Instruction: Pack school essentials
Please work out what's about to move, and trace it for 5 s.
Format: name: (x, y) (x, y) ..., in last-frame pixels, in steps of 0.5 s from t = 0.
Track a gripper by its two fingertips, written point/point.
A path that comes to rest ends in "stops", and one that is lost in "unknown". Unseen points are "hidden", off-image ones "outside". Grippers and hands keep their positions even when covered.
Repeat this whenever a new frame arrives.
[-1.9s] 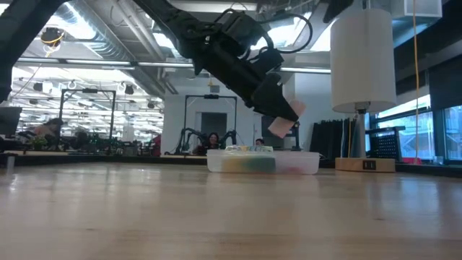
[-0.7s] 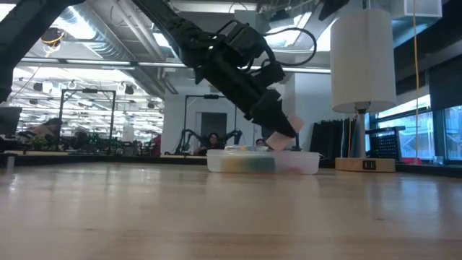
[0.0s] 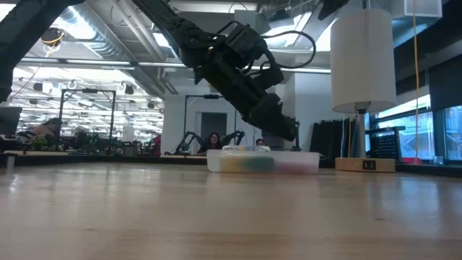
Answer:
robot's left gripper: (282, 135)/(293, 139) (273, 118)/(287, 118) (224, 118)/(237, 112) (205, 134)/(225, 126) (195, 143)/(213, 138) (200, 144)/(221, 144) (195, 151)/(216, 152) stops
robot's right gripper: (324, 4)/(319, 20) (324, 4)/(319, 20) (324, 4)/(319, 20) (324, 4)/(319, 20) (323, 3)/(318, 19) (323, 3)/(318, 19) (304, 21)/(308, 37) (288, 90)/(304, 100) (279, 138)/(297, 146) (279, 151)/(295, 159) (276, 154)/(293, 164)

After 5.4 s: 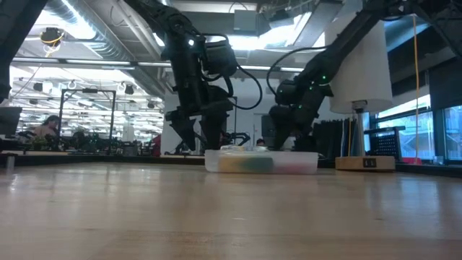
translucent pencil box with orange lid: (261, 162) (256, 162) (252, 162) (251, 162) (248, 162) (245, 162) (244, 162) (245, 162) (245, 161) (245, 161) (252, 161)
robot's left gripper: (194, 151)/(215, 152) (193, 151)/(214, 152) (188, 152)/(209, 154) (181, 156)/(200, 159) (180, 156)/(200, 159) (179, 157)/(199, 160) (179, 157)/(198, 160) (179, 157)/(198, 160) (180, 157)/(199, 160) (179, 153)/(198, 156) (166, 126)/(182, 129)
robot's right gripper: (274, 152)/(290, 164) (271, 152)/(285, 164) (265, 141)/(277, 154) (259, 144)/(273, 152) (254, 153)/(268, 162) (250, 148)/(262, 160) (249, 148)/(263, 161) (253, 157)/(268, 162) (259, 159)/(264, 161) stops

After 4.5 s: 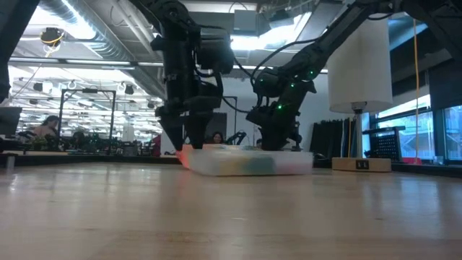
translucent pencil box with orange lid: (245, 161) (252, 161) (257, 162) (259, 161) (261, 161) (261, 160) (256, 157) (254, 156) (254, 157) (255, 157) (258, 156)
robot's left gripper: (179, 153)/(198, 156) (166, 126)/(182, 129) (169, 136)/(181, 126) (179, 150)/(190, 128) (180, 158)/(193, 135) (190, 155)/(201, 130) (190, 155)/(201, 130) (191, 155)/(201, 130) (191, 155)/(201, 130) (192, 155)/(201, 130) (194, 151)/(201, 123)
robot's right gripper: (261, 160)/(262, 160) (260, 159)/(262, 160) (260, 159)/(261, 159) (260, 159)/(261, 159) (259, 158)/(260, 159) (258, 158)/(259, 158) (254, 150)/(255, 150) (252, 149)/(253, 150) (250, 148)/(253, 150) (250, 142)/(258, 146) (247, 101)/(254, 107)

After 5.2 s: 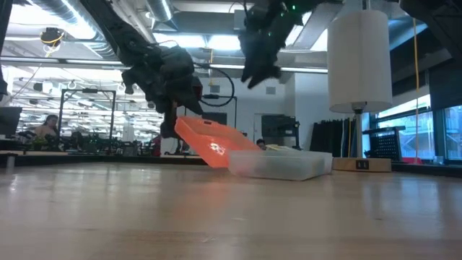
translucent pencil box with orange lid: (259, 154) (267, 146) (277, 141) (290, 145) (295, 155) (296, 157) (297, 157) (282, 157) (253, 156) (246, 156) (246, 156)
robot's left gripper: (196, 144)/(201, 116) (214, 127)/(212, 95) (236, 107)/(228, 77) (250, 103)/(238, 72) (243, 94)/(232, 62) (207, 75)/(199, 49) (193, 74)/(187, 50) (189, 78)/(185, 54) (188, 79)/(184, 55) (177, 83)/(170, 55) (141, 47)/(134, 21)
robot's right gripper: (243, 84)/(249, 91) (233, 41)/(238, 50) (233, 32)/(237, 42) (236, 34)/(241, 44) (269, 39)/(272, 49) (290, 71)/(291, 80) (305, 132)/(304, 136) (306, 148)/(306, 151) (253, 142)/(251, 143) (249, 95)/(249, 96) (271, 44)/(271, 44)

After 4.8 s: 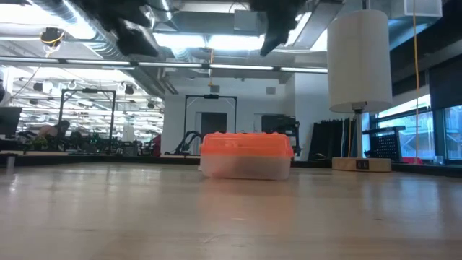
robot's left gripper: (160, 57)/(152, 27) (122, 25)/outside (93, 22)/outside (95, 24)/outside (114, 44)/(114, 21) (127, 67)/(127, 46) (130, 86)/(130, 72) stops
robot's right gripper: (259, 60)/(259, 60) (292, 33)/(292, 34) (331, 34)/(331, 34) (351, 32)/(351, 33) (363, 37)/(363, 37) (355, 66)/(355, 66) (350, 86)/(350, 86) stops

